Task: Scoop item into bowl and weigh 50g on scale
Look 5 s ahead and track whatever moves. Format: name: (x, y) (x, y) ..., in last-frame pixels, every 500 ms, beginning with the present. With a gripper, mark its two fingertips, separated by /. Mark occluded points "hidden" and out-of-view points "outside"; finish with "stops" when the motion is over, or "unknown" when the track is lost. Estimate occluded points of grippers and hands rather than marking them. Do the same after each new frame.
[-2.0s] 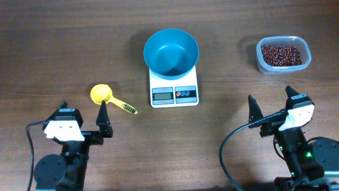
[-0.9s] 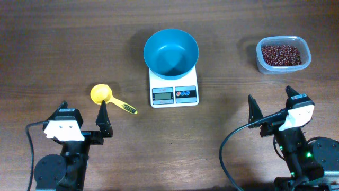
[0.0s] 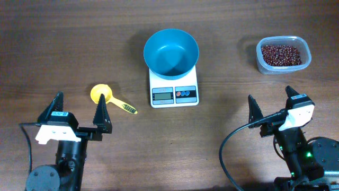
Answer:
yellow measuring scoop: (110, 99) (110, 99) (110, 99) (110, 99) (110, 99) (110, 99) (110, 99) (110, 99) (110, 99) (113, 102) (116, 104)
robot's left gripper: (63, 92)/(102, 94) (59, 96)/(99, 98) (40, 69)/(87, 69) (58, 83)/(100, 84) (64, 102)/(98, 83) (78, 104)/(107, 87) (81, 110)/(103, 92) (85, 110)/(100, 95) (94, 105)/(107, 93) (101, 102)/(101, 102) (101, 103)/(101, 103)

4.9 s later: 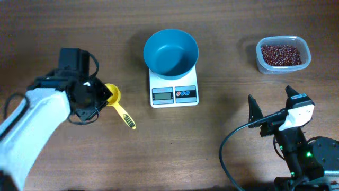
yellow measuring scoop: (116, 102) (115, 112) (131, 118) (135, 120) (140, 121) (143, 122) (141, 121) (137, 118) (133, 118) stops
robot's left gripper: (104, 103)/(104, 103) (100, 115)/(100, 115) (119, 123)/(119, 123) (130, 130)/(130, 130) (136, 133)/(136, 133) (135, 133)/(135, 133) (132, 133)/(132, 133) (130, 129)/(130, 129) (124, 129)/(124, 129) stops
robot's right gripper: (250, 96)/(286, 88) (250, 96)/(286, 88) (250, 96)/(285, 88) (246, 98)/(280, 88) (244, 98)/(278, 89) (225, 119)/(225, 119) (226, 117)/(229, 124) (201, 114)/(210, 125) (166, 121)/(184, 126) (146, 120)/(162, 125) (137, 117)/(149, 121)

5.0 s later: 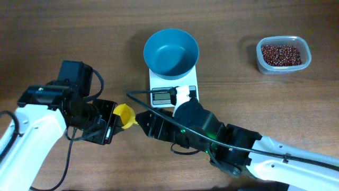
yellow measuring scoop: (133, 118) (133, 121) (133, 123) (132, 124) (152, 128) (250, 114) (318, 109) (335, 81) hidden hidden (282, 54)
robot's left gripper: (123, 129)/(123, 129) (123, 131)/(123, 131) (122, 134)/(122, 134) (122, 135)/(122, 134) (122, 136)/(125, 129) (130, 118)/(135, 113) (160, 107)/(190, 97) (150, 112)/(181, 102) (148, 117)/(179, 106) (164, 111)/(165, 111) (183, 102)/(183, 102)
robot's right gripper: (137, 117)/(149, 121) (136, 125)/(141, 126) (136, 125)/(141, 125) (140, 126)/(140, 126) (156, 130)/(156, 130) (258, 127)/(258, 127) outside outside (311, 58)/(311, 58) (286, 57)/(287, 57) (286, 56)/(286, 56)

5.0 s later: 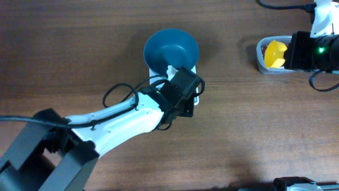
yellow measuring scoop: (282, 54) (281, 53) (281, 53) (281, 53) (282, 53) (283, 52) hidden hidden (300, 51) (291, 57) (286, 58)
robot's left gripper: (183, 102)/(183, 102) (183, 92)/(183, 92) (181, 91)/(181, 91) (181, 91)/(181, 91) (140, 96)/(140, 96) (80, 86)/(123, 82) (95, 63)/(132, 72) stops
robot's right gripper: (286, 56)/(286, 56) (286, 54)/(287, 54) (286, 54)/(287, 54) (286, 54)/(287, 54) (288, 70)/(288, 70) (289, 68)/(289, 68) (294, 44)/(294, 44) (297, 35)/(297, 35) (302, 43)/(303, 43) (290, 52)/(290, 51) (278, 56)/(278, 56)

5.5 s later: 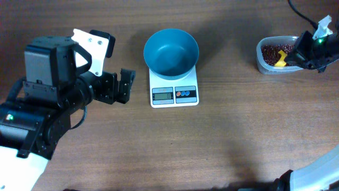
yellow measuring scoop: (281, 58) (281, 59) (281, 60) (280, 60) (279, 59) (283, 60) (284, 58) (290, 56) (288, 53) (249, 46) (204, 45)
robot's right gripper: (285, 60)/(285, 60) (285, 69)/(285, 69) (285, 67)/(285, 68) (285, 66)/(285, 66) (284, 65)/(284, 65) (287, 68)/(287, 68) (292, 66)/(292, 66) (294, 61)/(294, 61) (302, 63)/(302, 63) (261, 53)/(261, 53) (215, 57)/(215, 57)

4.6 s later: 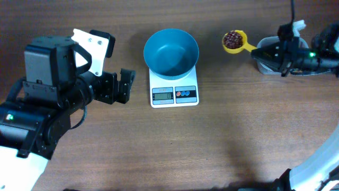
yellow measuring scoop: (239, 44) (200, 43) (187, 35) (185, 32) (186, 32) (186, 32) (184, 34) (183, 34) (182, 32) (181, 38) (182, 39)
robot's right gripper: (250, 53)/(250, 53) (209, 57)/(209, 57) (198, 45)/(198, 45) (199, 43)/(199, 42) (198, 41)/(198, 41) (199, 41)/(199, 41) (199, 41)/(199, 41) (196, 43)/(196, 43) (194, 41)/(194, 41) (196, 47)/(196, 47) (195, 46)/(195, 46)

